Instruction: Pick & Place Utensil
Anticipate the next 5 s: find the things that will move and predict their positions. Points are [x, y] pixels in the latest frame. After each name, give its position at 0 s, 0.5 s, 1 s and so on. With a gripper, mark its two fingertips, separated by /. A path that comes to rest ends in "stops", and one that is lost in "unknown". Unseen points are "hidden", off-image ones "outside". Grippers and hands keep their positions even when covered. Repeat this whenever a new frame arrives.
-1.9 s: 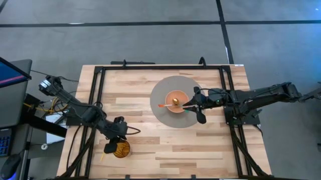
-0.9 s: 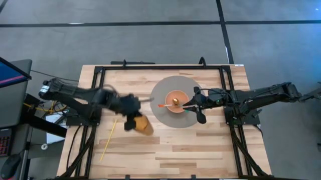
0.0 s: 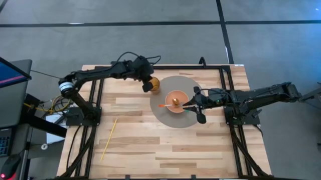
amber plastic cup: [153, 85] [156, 85] [157, 86] [158, 87] [160, 85] stops
robot's left gripper: [152, 78]/[152, 78] [155, 77]/[155, 77] [155, 78]/[155, 79] [155, 79]/[156, 80] [156, 72]/[157, 76] [142, 84]/[143, 88] [122, 118]/[124, 121] [113, 121]/[115, 123] [116, 120]/[119, 122] stops

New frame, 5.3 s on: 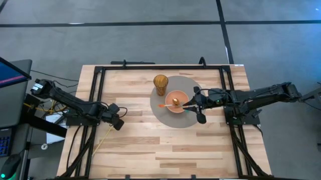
yellow straw: [104, 139] [119, 116] [135, 94] [149, 82] [157, 80] [154, 82] stops
robot's left gripper: [119, 119]/[119, 119] [139, 110]/[139, 110] [137, 78]/[137, 78] [149, 68]/[149, 68] [155, 66]/[156, 68] [151, 68]/[154, 75] [129, 79]/[130, 83] [111, 85]/[111, 85] [117, 94]/[118, 95] [124, 99]/[124, 100] [125, 100]/[125, 101]
robot's right gripper: [183, 109]/[183, 106] [183, 109]/[183, 106] [183, 109]/[183, 106] [183, 109]/[183, 106] [182, 108]/[182, 105] [191, 103]/[191, 101] [205, 104]/[204, 101] [209, 103]/[209, 100] [206, 104]/[205, 102] [202, 108]/[202, 105] [201, 107]/[201, 104]

